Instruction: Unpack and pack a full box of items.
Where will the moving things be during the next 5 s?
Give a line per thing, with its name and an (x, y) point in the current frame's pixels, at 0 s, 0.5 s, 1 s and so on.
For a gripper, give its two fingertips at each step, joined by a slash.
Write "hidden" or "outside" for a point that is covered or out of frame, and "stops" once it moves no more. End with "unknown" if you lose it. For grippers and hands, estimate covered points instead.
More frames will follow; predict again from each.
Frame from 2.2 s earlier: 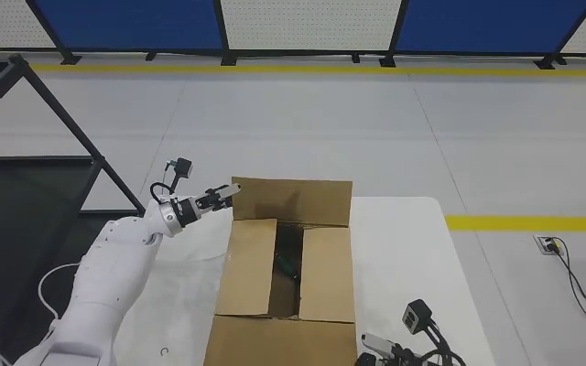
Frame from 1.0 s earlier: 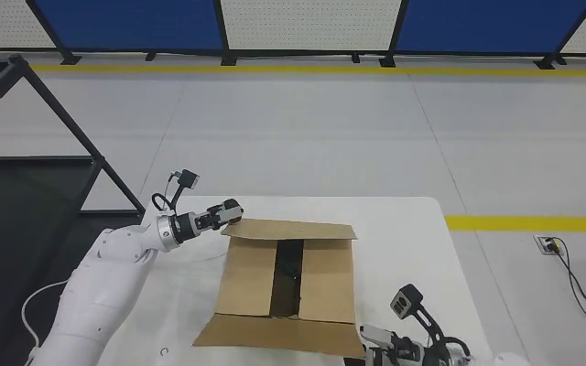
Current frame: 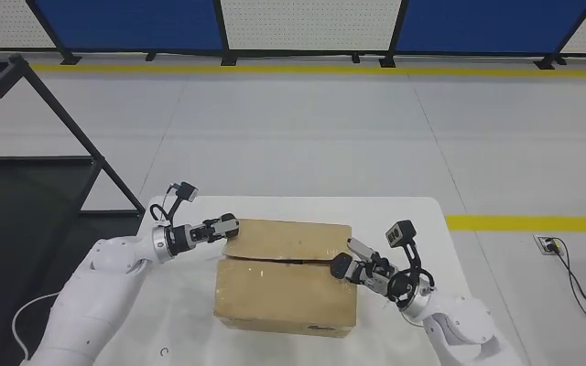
robot's left gripper: (237, 222)/(236, 223) (236, 222)/(234, 222) (213, 200)/(192, 188) (201, 195)/(170, 176) (195, 198)/(164, 182) (187, 230)/(158, 215) (192, 240)/(167, 224) (193, 281)/(173, 261) (208, 275)/(191, 251) (186, 260)/(153, 242) (169, 245)/(127, 231)

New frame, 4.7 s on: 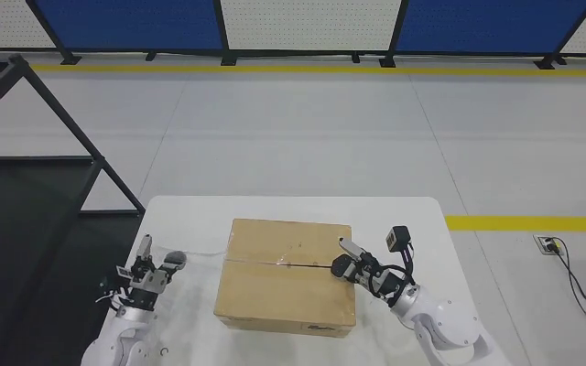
clear packing tape strip: (185, 259) (178, 251) (170, 243) (167, 233) (171, 220) (190, 218) (191, 225) (179, 240) (189, 260) (189, 256) (186, 248)
robot's left gripper: (181, 254)/(145, 236) (159, 240)/(111, 229) (149, 232)/(96, 225) (152, 224)/(96, 218) (174, 217)/(120, 212) (199, 218)/(151, 213) (189, 217)/(139, 213) (161, 226)/(108, 216) (171, 254)/(129, 237) (175, 250)/(135, 231) (166, 234)/(116, 220)
robot's right gripper: (342, 239)/(335, 263) (342, 239)/(335, 263) (336, 240)/(332, 264) (328, 236)/(328, 263) (332, 234)/(331, 262) stops

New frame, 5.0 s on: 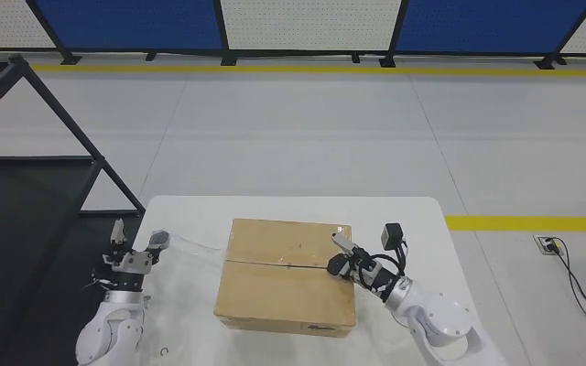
clear packing tape strip: (186, 248) (190, 240) (216, 243) (241, 247) (266, 251) (285, 271) (288, 285) stops
robot's left gripper: (166, 234)/(116, 220) (175, 217)/(113, 209) (223, 216)/(171, 206) (267, 224)/(236, 210) (294, 234)/(273, 220) (304, 239)/(288, 225) (259, 233)/(238, 218) (231, 238)/(212, 216) (229, 252)/(223, 221) (237, 252)/(234, 221) (235, 254)/(231, 222)
robot's right gripper: (335, 234)/(332, 263) (333, 234)/(331, 263) (338, 236)/(334, 265) (339, 237)/(334, 266) (339, 238)/(334, 267) (343, 240)/(337, 268) (339, 243)/(334, 269) (339, 241)/(335, 267) (337, 240)/(334, 267) (338, 253)/(333, 275) (346, 345)/(348, 350)

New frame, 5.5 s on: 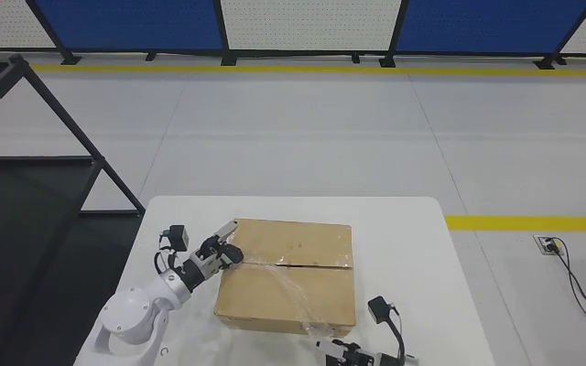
clear packing tape strip: (288, 286) (288, 281) (288, 276) (290, 271) (290, 278) (289, 277) (289, 273) (288, 270) (287, 262) stops
robot's right gripper: (319, 345)/(330, 353) (313, 334)/(317, 339) (329, 305)/(311, 319) (365, 257)/(328, 276) (317, 319)/(312, 331) (322, 316)/(319, 339) (317, 311)/(313, 333) (339, 271)/(316, 298) (366, 236)/(337, 264) (327, 234)/(320, 260) (311, 231)/(312, 261)

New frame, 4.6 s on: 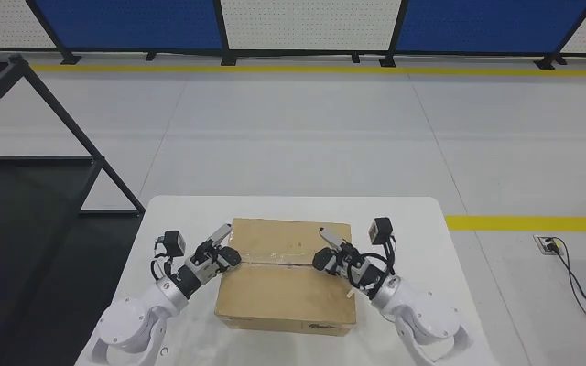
robot's left gripper: (235, 255)/(227, 224) (237, 251)/(229, 220) (259, 258)/(256, 226) (253, 259)/(248, 228) (257, 260)/(252, 229) (257, 257)/(252, 227) (257, 255)/(251, 224) (256, 255)/(250, 225) (252, 252)/(244, 223) (197, 234)/(157, 214) (191, 235)/(149, 215)
robot's right gripper: (322, 229)/(317, 257) (312, 233)/(313, 263) (312, 234)/(314, 263) (307, 233)/(309, 262) (294, 231)/(298, 260) (295, 230)/(300, 260) (333, 228)/(332, 259) (355, 228)/(349, 259) (374, 225)/(360, 255) (365, 230)/(352, 256) (307, 230)/(309, 254)

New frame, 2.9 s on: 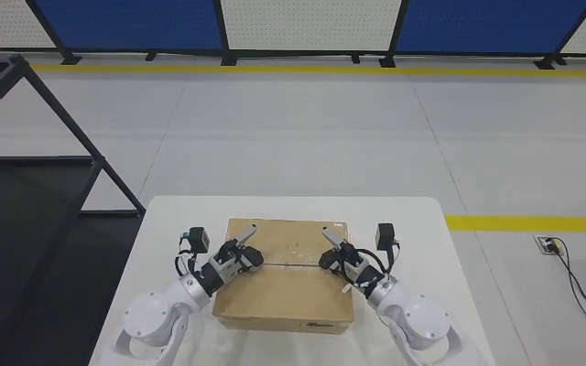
robot's left gripper: (257, 255)/(252, 224) (256, 255)/(250, 224) (253, 254)/(247, 224) (216, 235)/(184, 211) (190, 235)/(148, 215) (147, 228)/(117, 217) (150, 227)/(150, 227) (152, 228)/(151, 228) (156, 221)/(156, 221) (159, 219)/(159, 218) (161, 217)/(161, 217)
robot's right gripper: (325, 228)/(326, 259) (352, 228)/(346, 259) (370, 227)/(359, 257) (364, 230)/(352, 256) (334, 230)/(329, 256) (287, 241)/(287, 242) (237, 257)/(238, 257) (230, 254)/(230, 254) (250, 252)/(250, 252) (288, 253)/(288, 254) (323, 253)/(323, 253)

